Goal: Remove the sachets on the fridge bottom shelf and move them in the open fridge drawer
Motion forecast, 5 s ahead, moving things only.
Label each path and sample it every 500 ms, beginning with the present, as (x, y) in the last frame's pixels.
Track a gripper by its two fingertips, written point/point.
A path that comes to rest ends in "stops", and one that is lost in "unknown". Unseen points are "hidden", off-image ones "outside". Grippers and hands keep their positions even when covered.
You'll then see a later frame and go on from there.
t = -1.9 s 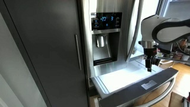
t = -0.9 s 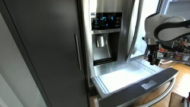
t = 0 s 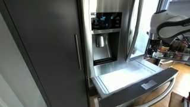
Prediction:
gripper: (155, 52)/(151, 58) (152, 48)/(146, 52) (149, 47)/(143, 51) (148, 46)/(142, 50) (144, 46)/(139, 50) (141, 48)/(136, 51) (138, 48)/(133, 51) (136, 49)/(131, 52) (136, 49)/(131, 52) (135, 50)/(132, 51) (134, 50)/(133, 51)

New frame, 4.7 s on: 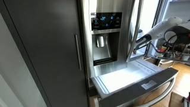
yellow sachet: (134, 52) (135, 51) (136, 51) (139, 54) (140, 66) (139, 75) stops
gripper: (135, 50)/(132, 51) (134, 50)/(133, 51) (136, 50)/(136, 50) (140, 51)/(140, 51) (145, 51)/(142, 51) (139, 49)/(133, 50) (134, 50)/(128, 51) (132, 51)/(125, 52) (130, 52)/(124, 52) (129, 54)/(124, 54) (134, 55)/(130, 55)

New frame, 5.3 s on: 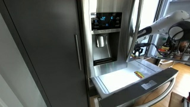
red-brown sachet: (133, 56) (138, 64) (141, 72) stops
gripper: (139, 57)/(135, 57) (145, 59)/(142, 60) (150, 57)/(145, 60) (151, 57)/(145, 60) (162, 60)/(157, 62) (163, 64)/(159, 67) (162, 64)/(159, 67) (166, 68)/(163, 71) (170, 73)/(168, 77) (173, 78)/(171, 81) (176, 79)/(174, 83)

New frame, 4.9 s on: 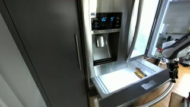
yellow sachet: (139, 75) (139, 75) (139, 74) (136, 72) hidden hidden hidden hidden hidden hidden hidden
red-brown sachet: (141, 72) (141, 72) (140, 71) (138, 70) hidden hidden hidden hidden hidden hidden hidden
stainless steel fridge drawer: (134, 84) (134, 84) (134, 83) (130, 81) (127, 79) (123, 78) (120, 76) (120, 76) stops
gripper: (176, 78)/(174, 83) (175, 80)/(172, 85) (171, 80)/(168, 84) (166, 77)/(161, 81) (157, 73)/(153, 76) (150, 69)/(145, 73) (154, 70)/(149, 74) (154, 72)/(149, 76) (156, 68)/(152, 72) (161, 59)/(156, 62) (165, 48)/(159, 51)

